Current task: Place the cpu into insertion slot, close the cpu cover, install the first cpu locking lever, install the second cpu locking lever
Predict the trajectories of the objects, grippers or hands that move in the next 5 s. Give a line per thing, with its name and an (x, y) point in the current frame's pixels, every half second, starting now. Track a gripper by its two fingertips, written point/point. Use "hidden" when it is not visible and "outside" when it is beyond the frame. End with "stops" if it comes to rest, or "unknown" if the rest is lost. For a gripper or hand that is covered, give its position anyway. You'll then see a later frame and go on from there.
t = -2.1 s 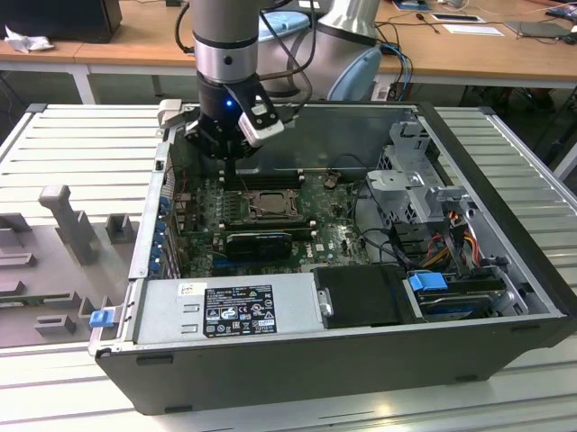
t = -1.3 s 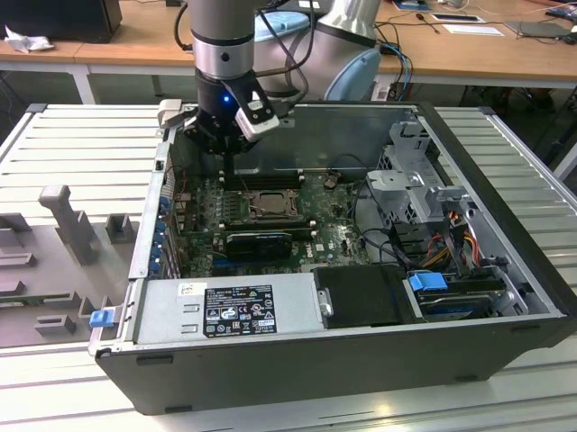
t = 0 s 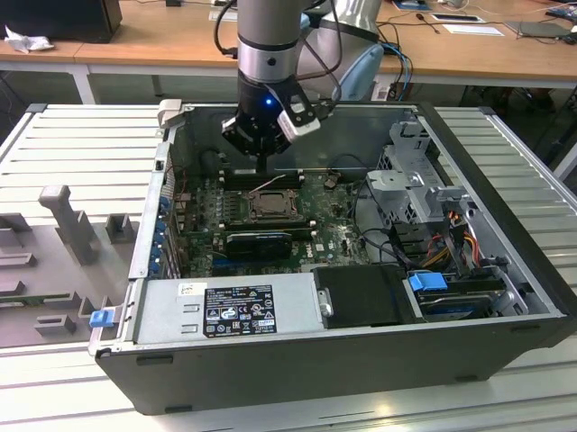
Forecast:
gripper: (262, 172)/(262, 172) (265, 175)/(264, 175) (269, 178)/(268, 178) (270, 178)/(270, 178) (270, 179)/(270, 179) (271, 181)/(271, 181) (277, 184)/(277, 184) (279, 185)/(278, 185) (280, 187)/(279, 187) stops

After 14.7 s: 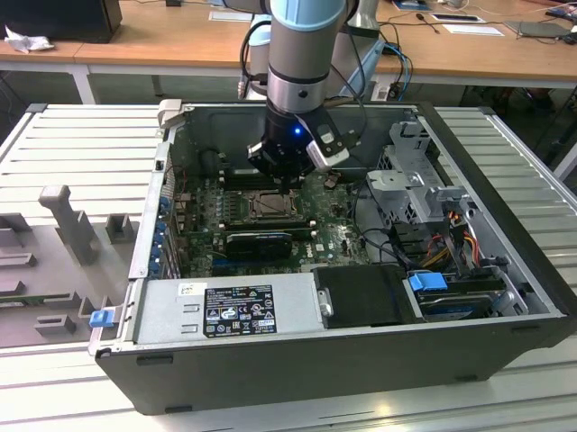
gripper: (284, 193)/(283, 193) (284, 194)/(284, 194) (284, 192)/(284, 192) (285, 199)/(285, 199) (286, 203)/(285, 203) (286, 206)/(286, 206) (287, 209)/(286, 209) (280, 208)/(280, 208) (272, 210)/(272, 210) (263, 212)/(263, 212) (258, 217)/(258, 217)

